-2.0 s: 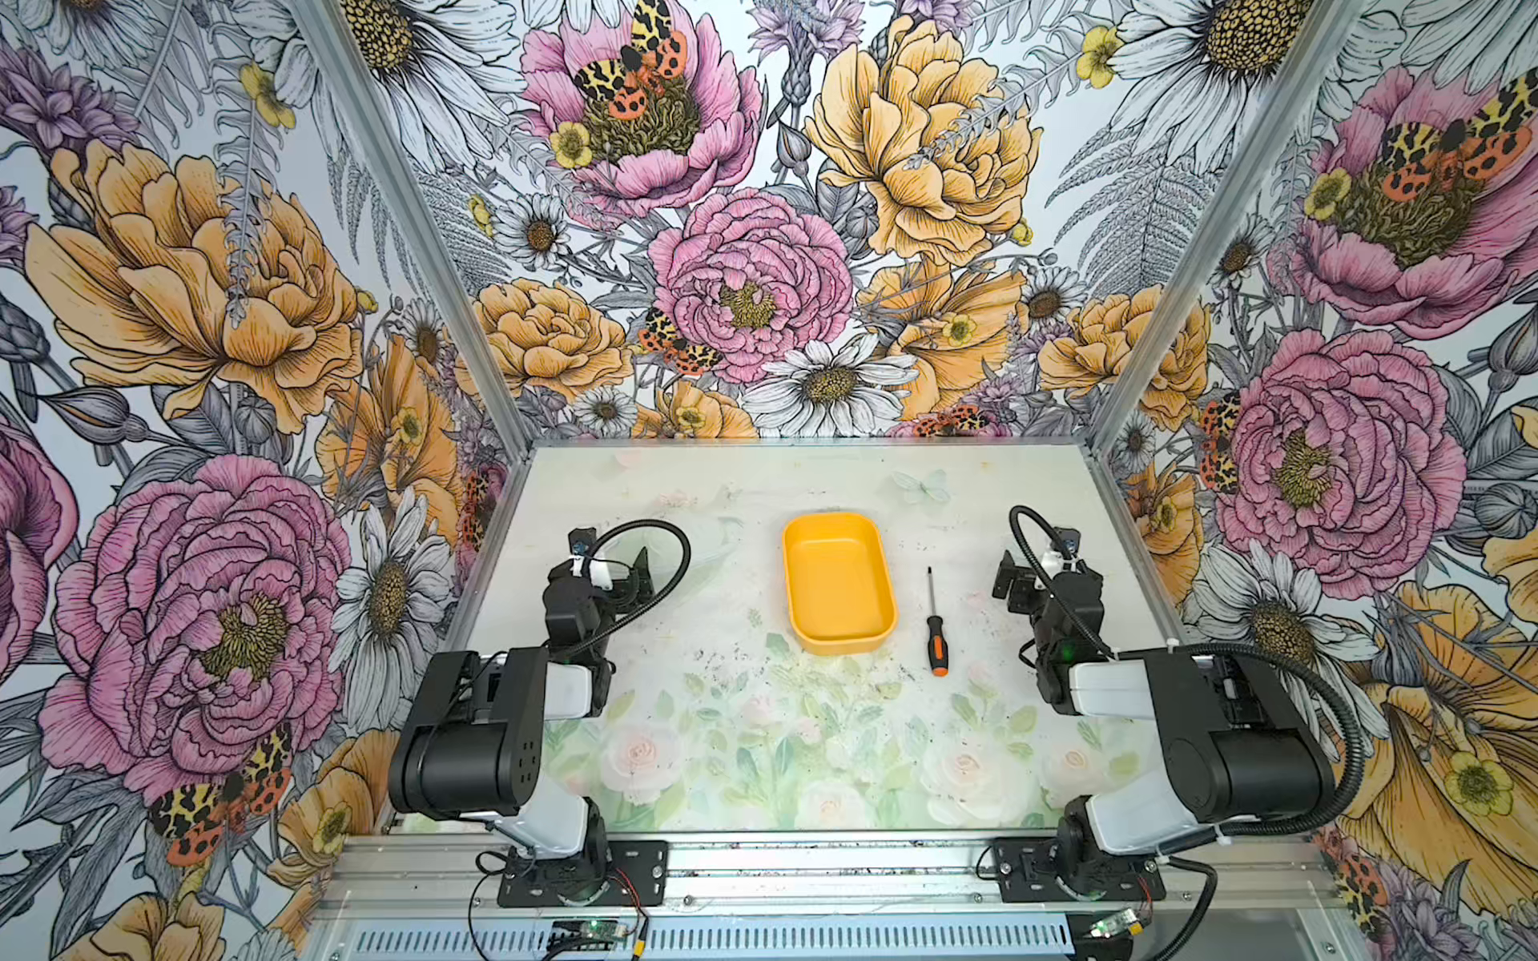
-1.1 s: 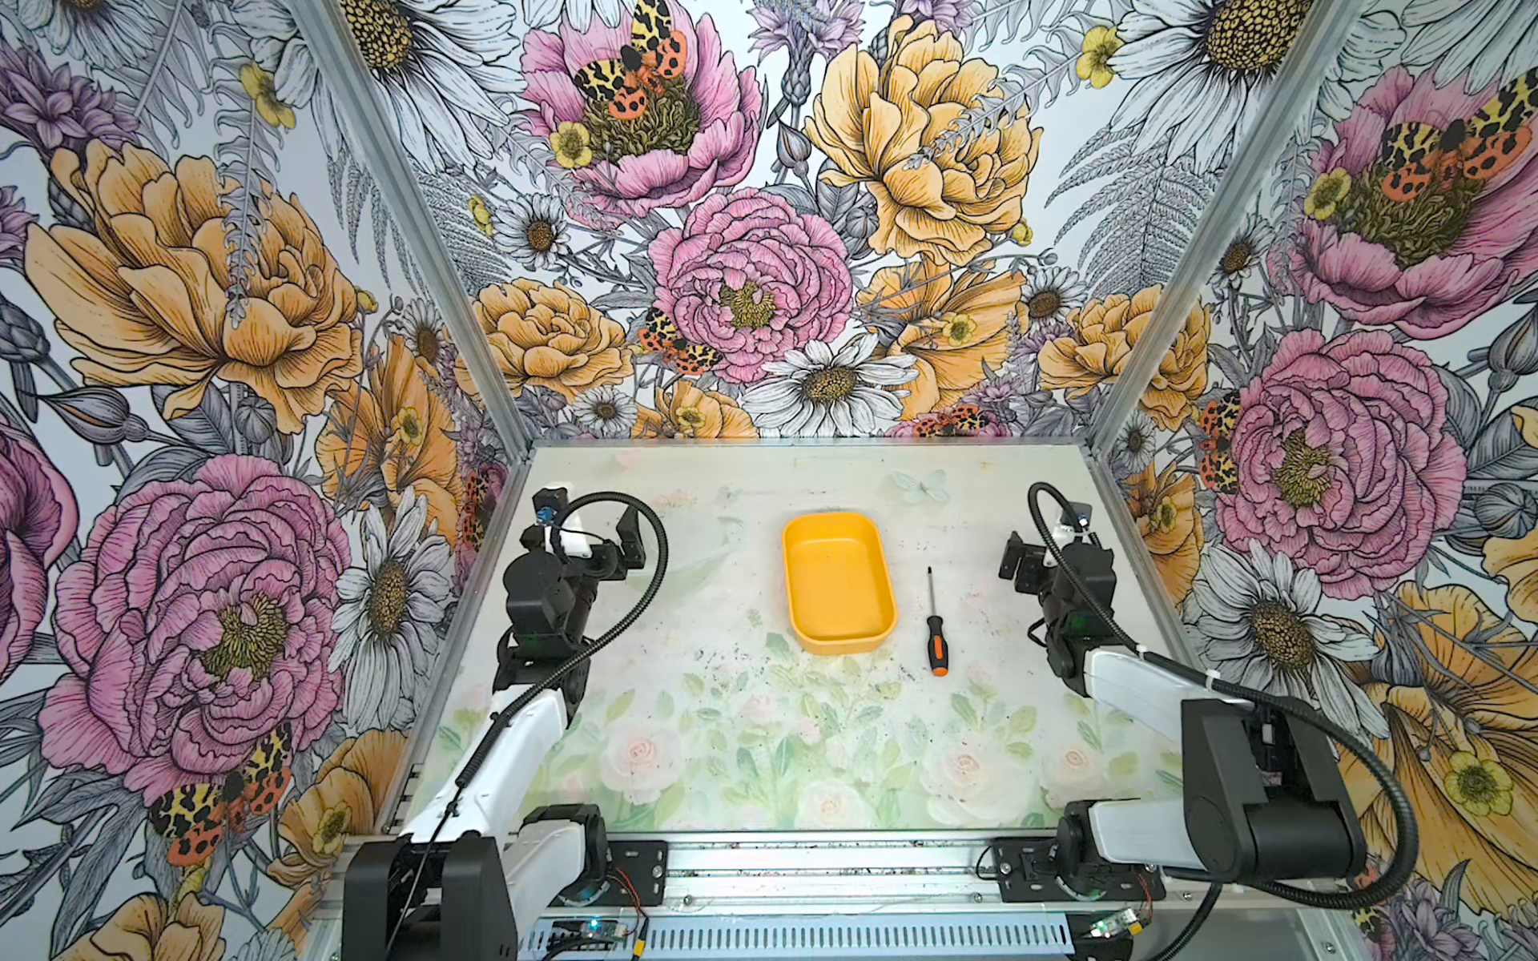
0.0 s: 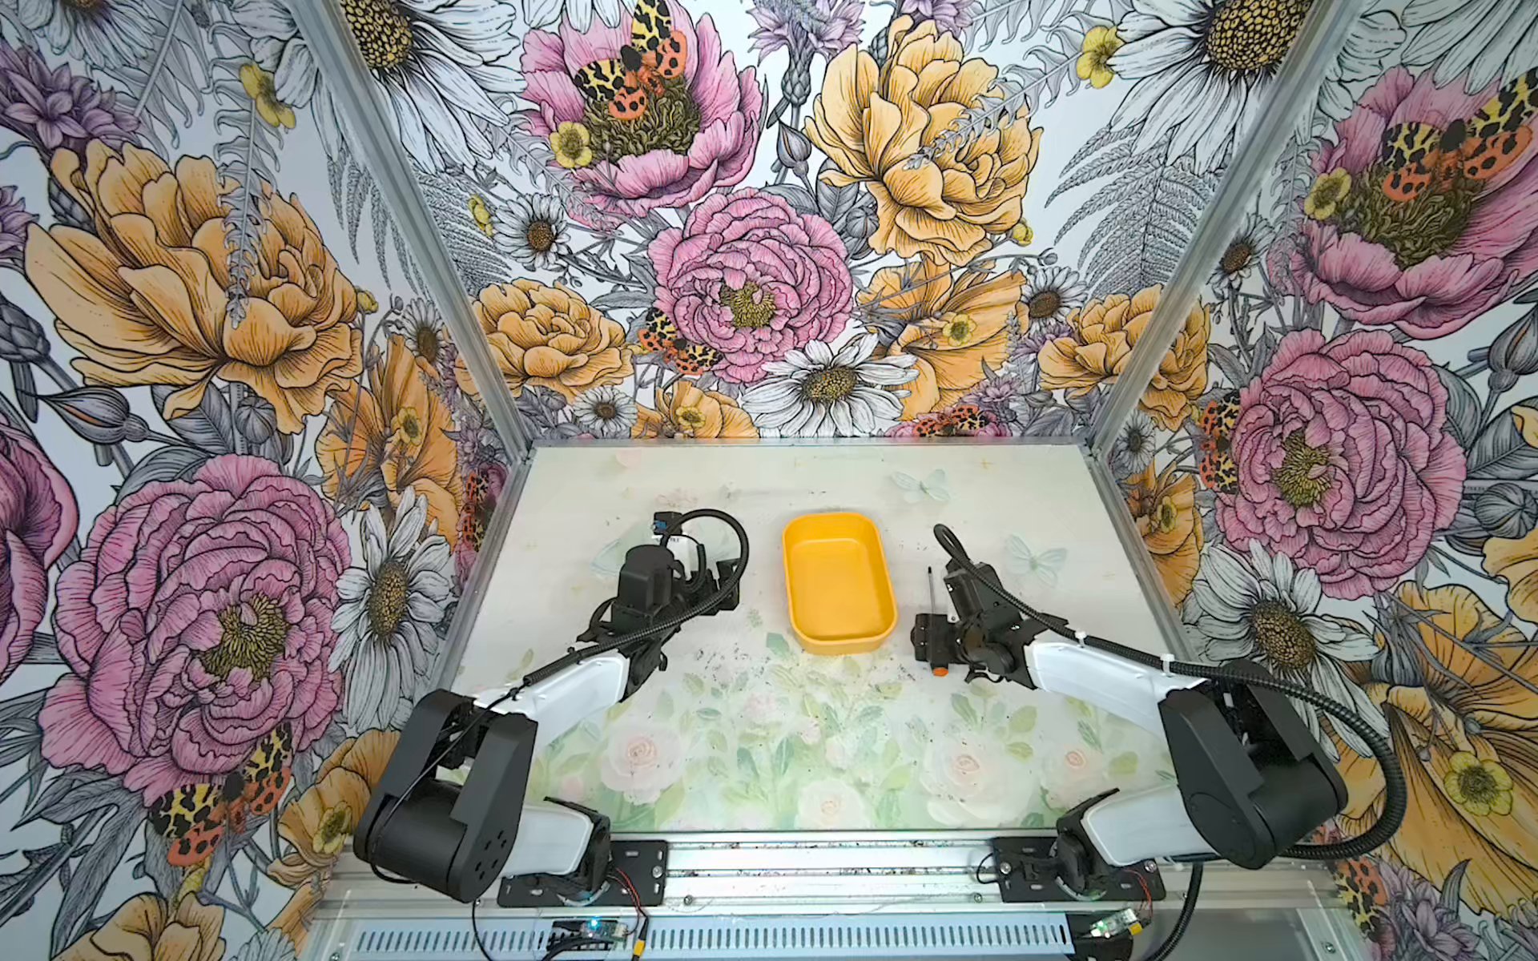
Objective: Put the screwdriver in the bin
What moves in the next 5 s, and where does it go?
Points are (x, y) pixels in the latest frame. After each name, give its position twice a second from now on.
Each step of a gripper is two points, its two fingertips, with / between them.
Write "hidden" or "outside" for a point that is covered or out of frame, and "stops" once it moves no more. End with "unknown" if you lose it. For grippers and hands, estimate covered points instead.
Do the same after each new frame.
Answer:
black and orange screwdriver: (935, 625) (935, 625) (934, 624) (934, 610) (943, 515) (878, 496) (857, 532) (851, 574) (851, 591) stops
right gripper: (918, 625)/(966, 625) (921, 632)/(959, 632) (928, 631)/(944, 631) (928, 614)/(946, 614) (934, 520)/(953, 520) (868, 505)/(887, 505) (848, 542)/(867, 542) (838, 584)/(858, 584) (836, 601)/(856, 601) (834, 605)/(856, 605) (823, 603)/(864, 605)

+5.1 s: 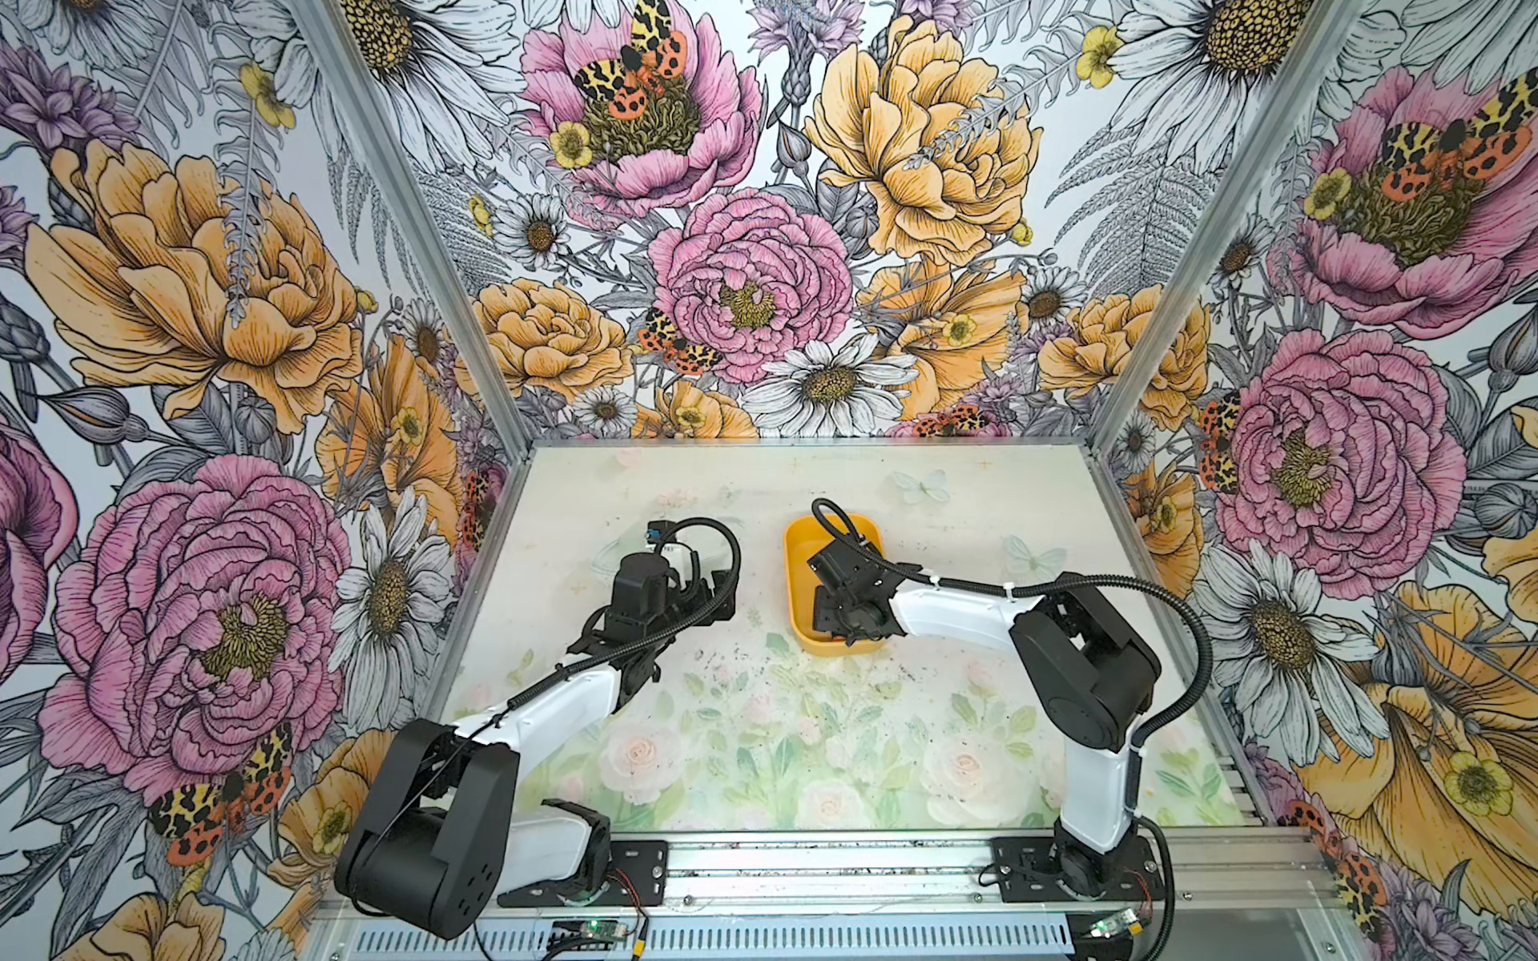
left gripper: (685, 572)/(731, 572) (685, 572)/(731, 572) (685, 572)/(731, 572) (682, 570)/(729, 569) (652, 557)/(703, 554) (580, 538)/(633, 535) (582, 548)/(637, 545) stops
right gripper: (822, 603)/(865, 605) (816, 594)/(869, 596) (827, 575)/(880, 578) (882, 569)/(935, 572) (986, 572)/(1039, 574) (1015, 579)/(1068, 581) (1008, 567)/(1061, 569) (1004, 557)/(1057, 559) stops

